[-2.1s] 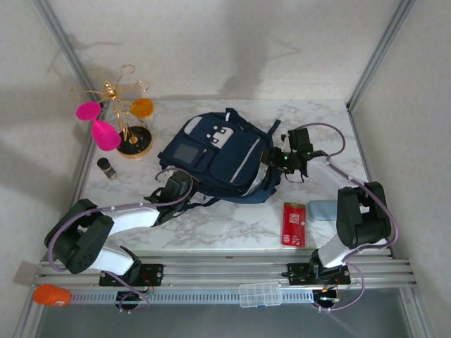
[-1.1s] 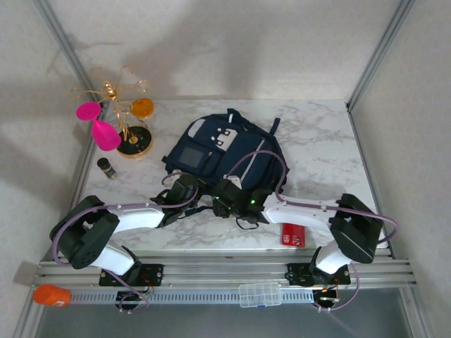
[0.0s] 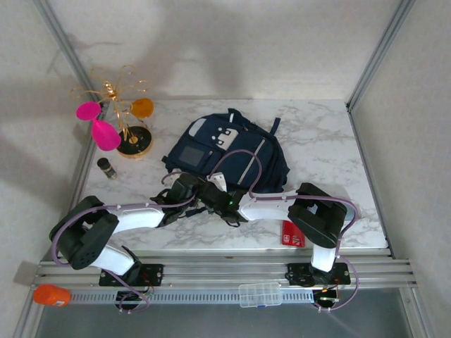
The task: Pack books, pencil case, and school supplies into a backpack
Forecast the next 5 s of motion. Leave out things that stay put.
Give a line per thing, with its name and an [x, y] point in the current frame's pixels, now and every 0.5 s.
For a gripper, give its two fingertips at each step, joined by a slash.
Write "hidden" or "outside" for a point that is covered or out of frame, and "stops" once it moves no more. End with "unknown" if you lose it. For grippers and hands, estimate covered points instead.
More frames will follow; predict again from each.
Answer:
navy blue backpack: [228, 156] [228, 156] [227, 154] [226, 154] [225, 154] [223, 153] [219, 151] [214, 150] [214, 151] [206, 155] [206, 155]
left gripper: [202, 184]/[204, 187] [202, 184]/[204, 187] [197, 173]/[199, 177] [205, 178]/[208, 183] [212, 183]/[216, 188] [213, 184]/[217, 189] [213, 183]/[217, 188] [212, 183]/[216, 188] [209, 187]/[212, 191] [181, 184]/[184, 188] [180, 184]/[183, 188]
right gripper: [202, 196]/[204, 200] [202, 195]/[204, 199] [217, 202]/[220, 206] [219, 203]/[222, 207] [220, 204]/[223, 208] [220, 202]/[223, 206] [222, 201]/[225, 205] [225, 201]/[228, 205] [230, 200]/[233, 204] [235, 197]/[237, 203] [233, 187]/[235, 194]

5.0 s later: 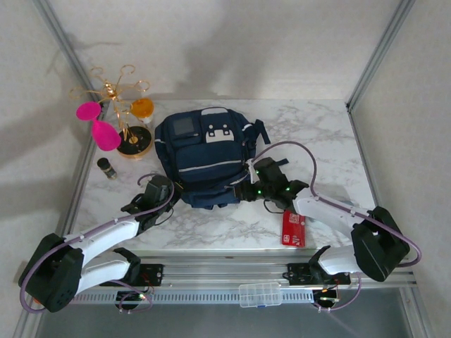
left gripper: [180, 184]/[183, 188] [176, 184]/[179, 187] [172, 183]/[175, 187] [171, 182]/[173, 185] [170, 181]/[173, 185] [170, 181]/[173, 184] [169, 180]/[172, 184] [168, 179]/[171, 182] [181, 183]/[185, 186] [194, 185]/[197, 189] [200, 183]/[204, 186]
right gripper: [233, 187]/[235, 194] [221, 190]/[224, 197] [210, 193]/[213, 201] [207, 192]/[211, 200] [209, 193]/[213, 201] [208, 193]/[213, 201] [213, 192]/[217, 199] [220, 188]/[225, 196] [218, 186]/[221, 193] [216, 185]/[218, 191] [215, 188]/[218, 194]

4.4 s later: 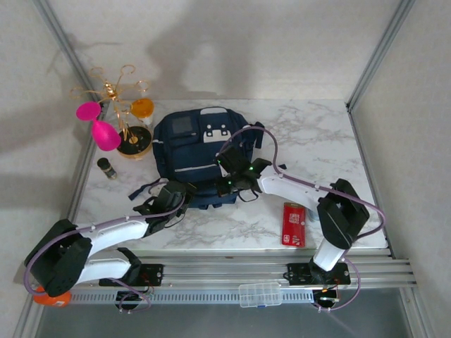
left gripper: [192, 186]/[196, 189] [199, 183]/[203, 187] [206, 181]/[209, 184] [212, 187]/[215, 190] [188, 193]/[191, 196] [182, 194]/[185, 197] [183, 194]/[185, 196] [181, 193]/[184, 196] [180, 192]/[183, 194] [181, 180]/[185, 184] [183, 175]/[186, 179]
right gripper: [216, 184]/[218, 190] [215, 188]/[218, 194] [215, 191]/[218, 197] [217, 192]/[220, 198] [242, 177]/[244, 183] [232, 183]/[234, 189] [212, 196]/[215, 201] [223, 187]/[226, 192] [233, 177]/[235, 182] [223, 161]/[225, 166] [219, 149]/[221, 154]

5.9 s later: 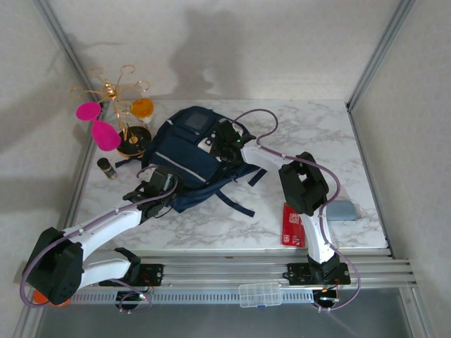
navy blue backpack: [195, 156] [195, 156] [206, 157] [218, 159] [228, 160] [227, 162] [228, 160] [230, 158] [232, 157] [234, 156] [231, 154]
left gripper: [180, 177]/[183, 181] [180, 179]/[183, 184] [190, 175]/[194, 183] [200, 170]/[205, 181] [215, 167]/[220, 182] [249, 174]/[252, 190] [258, 177]/[254, 192] [240, 171]/[240, 177] [242, 171]/[242, 176] [247, 171]/[247, 176] [233, 172]/[234, 177]
right gripper: [211, 148]/[214, 153] [217, 149]/[219, 153] [227, 150]/[230, 155] [238, 152]/[241, 157] [248, 154]/[251, 159] [250, 155]/[252, 160] [251, 154]/[254, 158] [251, 151]/[254, 157] [252, 150]/[255, 157] [253, 150]/[256, 156] [252, 144]/[255, 150]

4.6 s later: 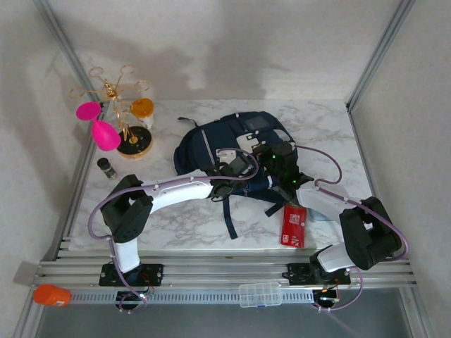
navy blue backpack: [234, 156] [230, 153] [225, 150] [225, 150] [226, 151] [220, 149] [223, 154] [225, 155] [223, 155] stops
left gripper: [247, 171]/[247, 176] [228, 172]/[229, 178] [214, 173]/[214, 179] [216, 173]/[217, 178] [218, 172]/[218, 177] [211, 177]/[211, 183] [203, 183]/[204, 189] [209, 180]/[210, 186] [206, 182]/[208, 187] [204, 183]/[205, 189] [202, 184]/[204, 189]
right gripper: [253, 150]/[256, 156] [251, 142]/[255, 148] [249, 133]/[252, 140] [237, 154]/[248, 171] [225, 154]/[233, 172] [218, 158]/[223, 164] [242, 154]/[247, 160] [230, 169]/[244, 185] [237, 165]/[247, 176] [243, 160]/[250, 166] [237, 162]/[248, 172]

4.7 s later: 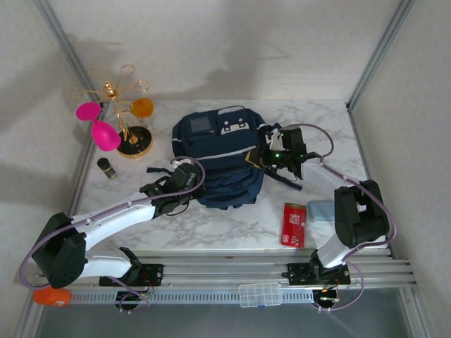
light blue pencil case: [331, 211] [331, 211] [331, 211] [331, 211] [331, 211] [331, 211] [331, 211] [330, 207] [325, 191] [325, 185] [308, 168]
left gripper: [203, 184]/[204, 189] [202, 184]/[203, 189] [203, 184]/[205, 190] [207, 180]/[209, 186] [209, 175]/[211, 181] [216, 184]/[218, 192] [230, 196]/[231, 205] [240, 194]/[242, 203] [239, 183]/[242, 193] [238, 168]/[241, 177] [239, 165]/[242, 174]
right gripper: [246, 158]/[251, 163] [232, 164]/[246, 179] [229, 167]/[238, 178] [241, 160]/[246, 164] [251, 155]/[256, 159] [277, 161]/[282, 165] [315, 177]/[326, 192] [314, 194]/[333, 228] [310, 176]/[333, 205] [322, 169]/[346, 201] [305, 157]/[330, 182]

